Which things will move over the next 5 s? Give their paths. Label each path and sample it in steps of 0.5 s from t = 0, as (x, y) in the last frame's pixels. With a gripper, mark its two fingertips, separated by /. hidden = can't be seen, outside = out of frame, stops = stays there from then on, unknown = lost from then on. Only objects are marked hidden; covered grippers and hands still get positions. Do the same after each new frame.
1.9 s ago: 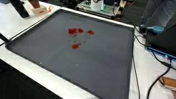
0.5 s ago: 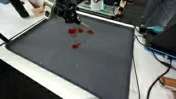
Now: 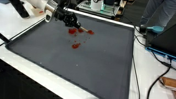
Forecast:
thin wooden stick: (83, 29) (82, 31) (81, 31) (79, 29) (77, 24) (74, 20) (68, 19) (63, 18) (61, 18) stops
gripper: (80, 27)/(80, 26) (78, 29)/(79, 29) (78, 29)/(79, 28) (76, 27)/(77, 27) (73, 22)/(74, 22) (71, 17)/(72, 17) (65, 16)/(66, 16) (60, 15)/(61, 16) (59, 15)/(60, 16) stops

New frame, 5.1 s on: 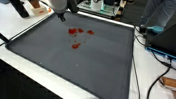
thin wooden stick: (61, 18) (62, 20) (63, 21) (64, 22) (64, 23) (65, 23) (66, 21) (66, 16) (68, 11) (69, 6) (69, 6)
gripper: (60, 16)/(60, 17) (61, 18)/(61, 19) (62, 19)/(62, 20) (62, 20)/(63, 22) (62, 21)/(63, 22) (63, 21)/(64, 22) (63, 19)/(65, 20) (63, 13)/(64, 13) (65, 6)/(66, 7) (66, 1)/(67, 1) (66, 1)/(68, 1)

